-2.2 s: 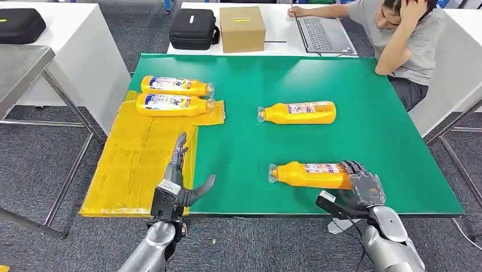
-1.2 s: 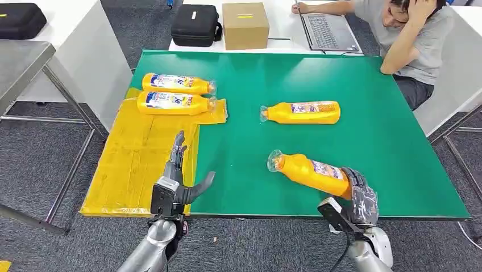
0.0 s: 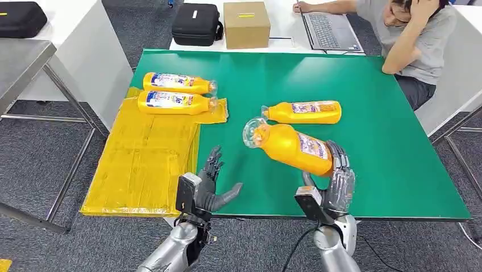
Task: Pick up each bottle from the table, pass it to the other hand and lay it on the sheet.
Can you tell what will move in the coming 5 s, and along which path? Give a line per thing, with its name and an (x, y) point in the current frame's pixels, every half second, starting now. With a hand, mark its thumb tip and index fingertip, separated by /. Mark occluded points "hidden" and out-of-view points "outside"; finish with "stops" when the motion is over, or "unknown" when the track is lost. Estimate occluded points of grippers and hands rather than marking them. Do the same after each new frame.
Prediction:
orange detergent bottle: (292, 149) (284, 148) (273, 151) (265, 153) (263, 149) (256, 147) (244, 146) (237, 146) (231, 145) (234, 144) (229, 143)
left robot hand: (241, 184)/(218, 147) (246, 181)/(223, 143) (252, 180)/(229, 142) (262, 184)/(239, 146) (266, 185)/(245, 144) (269, 179)/(247, 135) (267, 168)/(243, 122) (263, 163)/(236, 118) (258, 158)/(230, 119) (258, 157)/(232, 125) (247, 156)/(226, 125)
right robot hand: (305, 172)/(328, 141) (295, 171)/(320, 142) (285, 175)/(307, 145) (277, 176)/(298, 146) (273, 172)/(294, 142) (268, 170)/(287, 138) (260, 170)/(275, 136) (253, 172)/(266, 138) (247, 176)/(260, 139) (243, 182)/(259, 142) (240, 191)/(263, 151)

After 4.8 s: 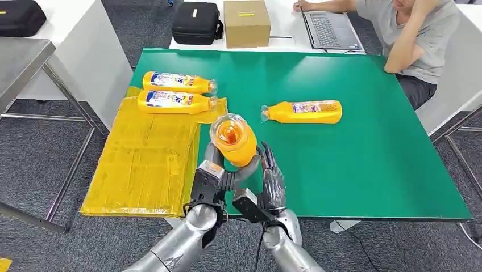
orange detergent bottle: (236, 142) (217, 145) (192, 149) (169, 151) (169, 156) (169, 156) (172, 154) (176, 152) stops
orange detergent bottle: (303, 113) (303, 113) (303, 113) (303, 113) (303, 113) (303, 113) (303, 113) (303, 113) (303, 113) (309, 120) (315, 126)
left robot hand: (258, 156)/(233, 127) (229, 156)/(215, 125) (198, 160)/(193, 131) (181, 160)/(175, 134) (179, 165)/(176, 141) (180, 165)/(178, 140) (184, 166)/(181, 137) (189, 167)/(186, 135) (192, 167)/(189, 135) (203, 169)/(205, 134) (215, 172)/(221, 133)
right robot hand: (238, 188)/(260, 147) (242, 194)/(267, 157) (243, 197)/(270, 161) (243, 198)/(270, 162) (243, 197)/(270, 162) (243, 196)/(269, 161) stops
human hand on the right: (417, 2)/(423, 0) (417, 2)/(423, 0) (417, 2)/(423, 0) (417, 2)/(423, 0) (417, 2)/(423, 0) (417, 2)/(423, 0) (417, 2)/(423, 0) (417, 2)/(423, 0) (417, 2)/(423, 0) (382, 54)/(384, 56) (346, 106)/(344, 112)

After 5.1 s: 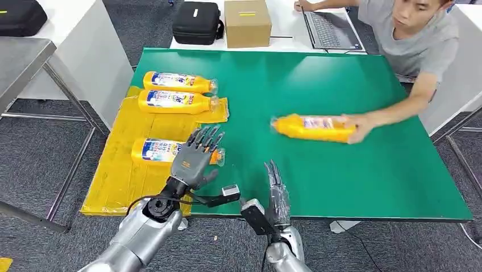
orange detergent bottle: (177, 153) (177, 153) (177, 153) (177, 153) (169, 143) (177, 119) stops
orange detergent bottle: (316, 128) (337, 184) stops
left robot hand: (217, 172)/(224, 133) (224, 161)/(221, 123) (233, 169)/(214, 119) (235, 168)/(212, 117) (236, 167)/(212, 116) (236, 162)/(203, 110) (233, 163)/(196, 108) stops
right robot hand: (242, 200)/(266, 163) (246, 201)/(271, 165) (253, 197)/(284, 162) (255, 182)/(294, 145) (256, 182)/(293, 143) (258, 186)/(274, 148) (297, 184)/(321, 151) (319, 180)/(351, 148) (325, 178)/(360, 145) (326, 179)/(353, 147) (337, 186)/(351, 152)
human hand on the left: (303, 8)/(295, 8) (317, 9)/(311, 7) (357, 11)/(351, 14) (252, 125)/(247, 115) (208, 158)/(205, 148) (216, 126)/(209, 118) (313, 93)/(314, 95) (339, 41)/(337, 44) (319, 4)/(311, 2) (306, 6)/(299, 5) (301, 6)/(295, 7)
human hand on the right: (339, 116)/(336, 123) (371, 159)/(395, 180) (364, 109)/(359, 119) (393, 116)/(382, 122) (398, 117)/(383, 124) (397, 116)/(381, 123) (398, 115)/(389, 125) (429, 62)/(423, 64) (449, 8)/(448, 1) (425, 4)/(430, 0) (413, 3)/(416, 0)

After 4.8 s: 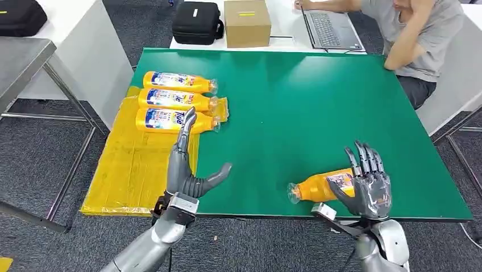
orange detergent bottle: (340, 184) (340, 184) (340, 184) (340, 184) (340, 184) (339, 181) (339, 180) (338, 175) (335, 165) (333, 155) (356, 138)
left robot hand: (230, 165)/(194, 108) (231, 167)/(197, 110) (233, 168)/(201, 111) (237, 170)/(205, 111) (240, 171)/(209, 112) (241, 170)/(210, 111) (242, 169)/(211, 110) (242, 169)/(212, 110) (243, 169)/(213, 110) (244, 168)/(213, 110) (240, 164)/(206, 107)
right robot hand: (328, 179)/(346, 148) (351, 197)/(359, 158) (355, 202)/(358, 161) (347, 201)/(348, 159) (340, 199)/(339, 158) (338, 197)/(337, 159) (338, 195)/(336, 162) (338, 190)/(337, 162) (335, 180)/(339, 151) (333, 170)/(340, 141) (343, 157)/(374, 135)

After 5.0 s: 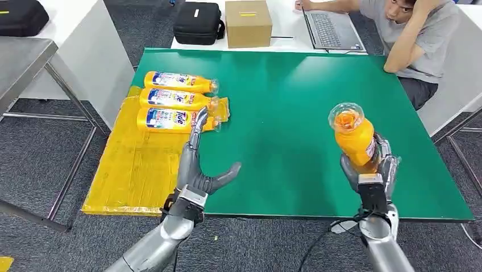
orange detergent bottle: (356, 138) (342, 130) (320, 133) (298, 137) (281, 139) (273, 135) (250, 138) (230, 147) (229, 150) (229, 150) (229, 143)
left robot hand: (240, 164)/(206, 107) (240, 159)/(209, 111) (255, 170)/(227, 121) (270, 182)/(245, 130) (282, 192)/(261, 137) (275, 190)/(255, 132) (267, 170)/(239, 117) (260, 157)/(225, 106) (257, 156)/(235, 117) (256, 154)/(240, 124) (255, 145)/(241, 118)
right robot hand: (343, 157)/(374, 135) (322, 147)/(364, 133) (304, 152)/(341, 134) (287, 156)/(318, 134) (272, 159)/(300, 134) (262, 152)/(292, 128) (245, 157)/(269, 125) (234, 168)/(250, 130) (235, 170)/(248, 133) (235, 171)/(247, 133) (231, 173)/(250, 120)

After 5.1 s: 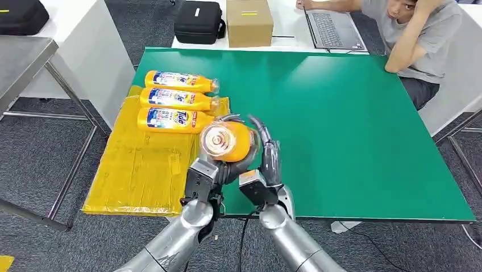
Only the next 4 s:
orange detergent bottle: (229, 141) (222, 144) (212, 139) (193, 131) (183, 137) (176, 152) (174, 156) stops
left robot hand: (255, 144)/(241, 116) (247, 144)/(233, 119) (236, 140)/(220, 113) (211, 146)/(213, 113) (199, 150)/(204, 121) (193, 164)/(196, 138) (193, 168)/(195, 141) stops
right robot hand: (230, 173)/(251, 116) (225, 187)/(252, 137) (228, 186)/(257, 143) (231, 187)/(263, 147) (236, 186)/(269, 147) stops

